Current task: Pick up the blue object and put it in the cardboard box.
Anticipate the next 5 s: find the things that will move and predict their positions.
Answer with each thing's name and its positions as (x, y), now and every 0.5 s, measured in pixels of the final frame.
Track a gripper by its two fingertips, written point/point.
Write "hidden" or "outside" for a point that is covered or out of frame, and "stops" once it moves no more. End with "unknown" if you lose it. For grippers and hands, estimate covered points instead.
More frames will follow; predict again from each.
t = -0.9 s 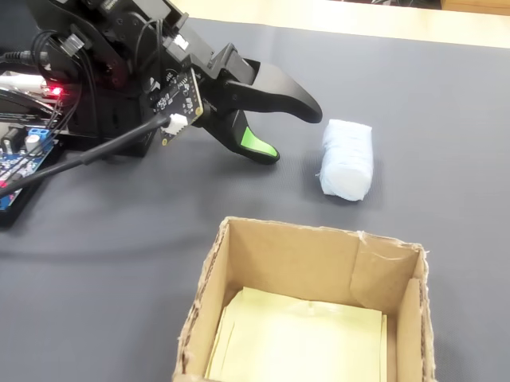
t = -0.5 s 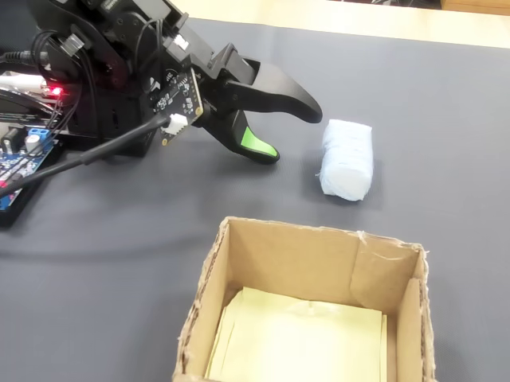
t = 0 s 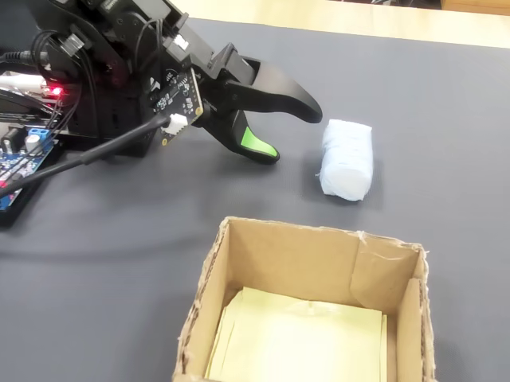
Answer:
light blue yarn spool: (347, 160) (347, 160) (347, 160) (347, 160) (347, 160) (347, 160) (347, 160) (347, 160) (341, 160) (359, 149) (357, 168)
black gripper: (277, 158)/(320, 119) (277, 158)/(320, 119) (277, 158)/(320, 119) (277, 158)/(320, 119) (277, 158)/(320, 119) (271, 155)/(319, 124) (282, 147)/(339, 124) (309, 138)/(373, 120) (320, 163)/(371, 156) (338, 157)/(386, 135) (337, 174)/(382, 152)

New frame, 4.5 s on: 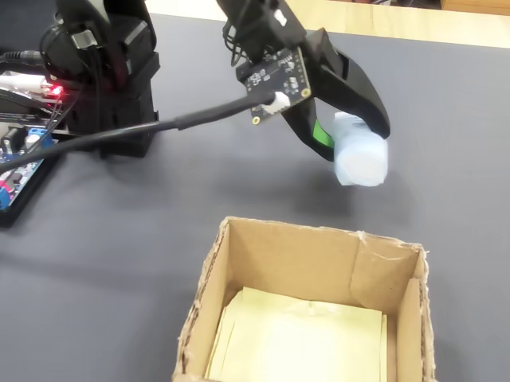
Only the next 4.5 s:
light blue yarn spool: (359, 149) (357, 168) (355, 187) (323, 260) (316, 344) stops
black gripper: (338, 157)/(386, 135) (337, 174)/(382, 152) (337, 192)/(377, 169) (312, 240)/(341, 233) (315, 247)/(334, 230) (315, 176)/(344, 135) (302, 138)/(338, 86) (287, 150)/(327, 105) (277, 158)/(320, 116) (277, 158)/(320, 116)

